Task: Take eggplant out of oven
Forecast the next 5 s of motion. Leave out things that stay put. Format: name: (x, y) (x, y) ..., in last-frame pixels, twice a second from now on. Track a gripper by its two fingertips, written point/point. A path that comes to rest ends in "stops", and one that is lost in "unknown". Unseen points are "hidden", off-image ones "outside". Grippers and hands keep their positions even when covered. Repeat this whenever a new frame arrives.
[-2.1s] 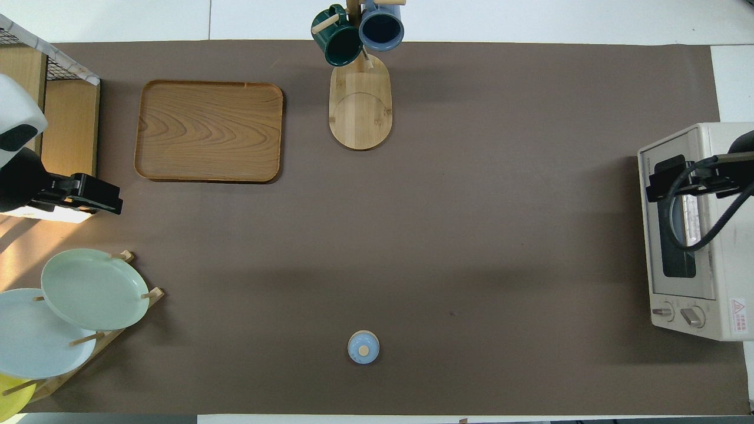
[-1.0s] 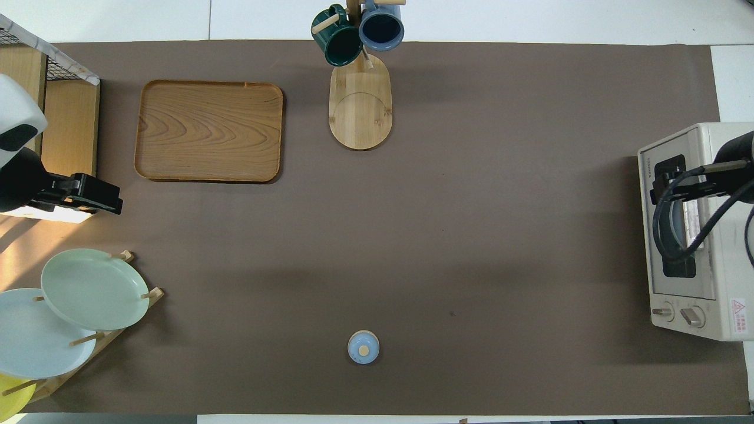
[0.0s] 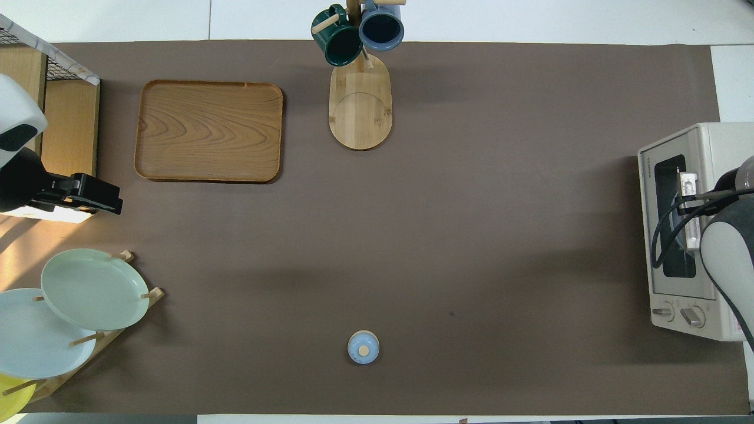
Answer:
toaster oven door: (677, 216) (677, 216) (672, 216) (632, 218) (622, 220) (611, 221) stops
light blue plate: hidden hidden hidden hidden hidden hidden hidden (657, 216) (649, 213) (607, 203) (461, 209)
dark purple eggplant: hidden hidden hidden hidden hidden hidden hidden hidden (647, 207) (601, 200) hidden
robot's left gripper: (113, 205)/(50, 203) (113, 205)/(50, 203) (113, 205)/(50, 203) (113, 205)/(50, 203) (113, 205)/(50, 203) (113, 204)/(50, 203) (113, 201)/(50, 200) (109, 200)/(45, 200) (109, 200)/(45, 200) (110, 202)/(47, 201) (101, 194)/(38, 195)
robot's right gripper: (692, 210)/(692, 210) (689, 216)/(689, 216) (680, 216)/(680, 216) (601, 211)/(600, 211) (565, 211)/(565, 211) (556, 207)/(555, 207) (624, 210)/(600, 212) (616, 220)/(598, 222) (610, 223)/(608, 223) (543, 214)/(542, 214) (412, 219)/(411, 219)

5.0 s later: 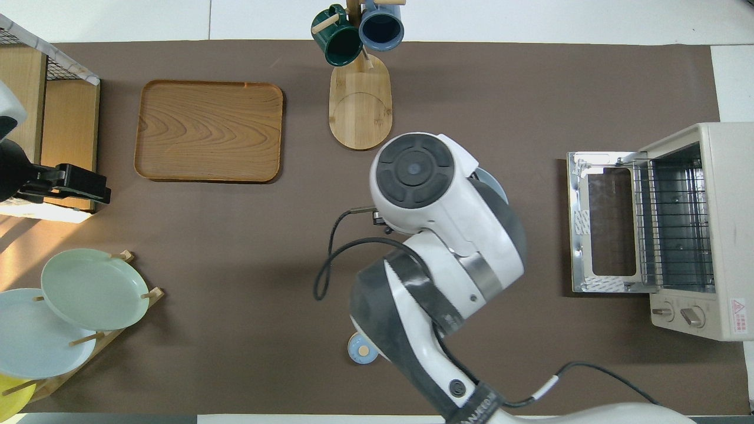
toaster oven door: (610, 221) (610, 221) (610, 221) (610, 221) (610, 221) (610, 221) (610, 221) (610, 221) (610, 221) (612, 221) (625, 219)
light blue plate: (463, 208) (420, 216) (378, 224) (360, 224) (353, 226) stops
dark purple eggplant: hidden hidden (389, 220) hidden hidden (362, 225) (364, 221) (364, 221) (364, 221) (364, 221) (360, 217)
robot's left gripper: (102, 195)/(39, 195) (89, 186)/(25, 188) (84, 182)/(21, 185) (85, 178)/(23, 182) (88, 178)/(25, 181) (108, 174)/(46, 182) (231, 167)/(182, 195) (327, 171)/(294, 204) (370, 190)/(343, 221) (371, 202)/(348, 226) (360, 201)/(348, 213)
robot's right gripper: (418, 219)/(417, 219) (327, 227)/(326, 227) (331, 228)/(330, 227) (315, 217)/(307, 216) (345, 204)/(339, 204) (523, 202)/(522, 202) (561, 226)/(561, 226) (565, 226)/(565, 226) (565, 224)/(565, 224) (565, 227)/(565, 227) (607, 221)/(606, 222)

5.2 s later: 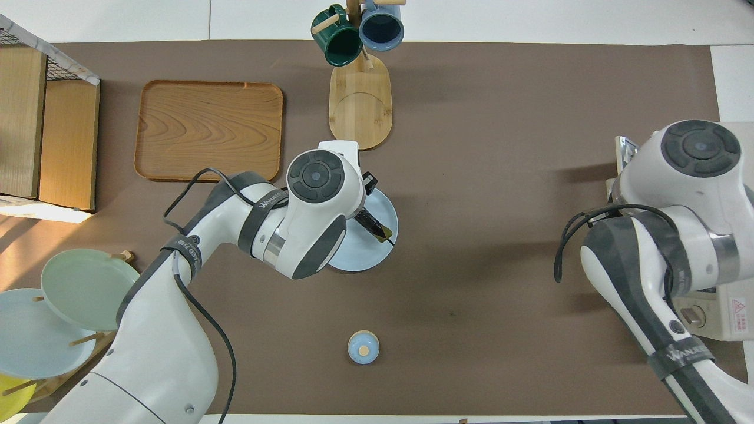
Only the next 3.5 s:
toaster oven door: (631, 218) (665, 216) (677, 216) stops
dark purple eggplant: (358, 214) (275, 155) (208, 126) (204, 120) (209, 121) stops
robot's left gripper: (347, 183)/(333, 195) (245, 128)/(227, 134) (209, 112)/(191, 113) (212, 111)/(195, 112) (218, 112)/(179, 114) (179, 90)/(130, 94) (110, 141)/(45, 144) (104, 214)/(39, 219)
robot's right gripper: (634, 220)/(633, 220) (693, 219)/(692, 219) (692, 222)/(689, 223) (691, 204)/(663, 211) (716, 198)/(653, 213) (712, 202)/(650, 216) (725, 202)/(663, 215) (747, 204)/(683, 214)

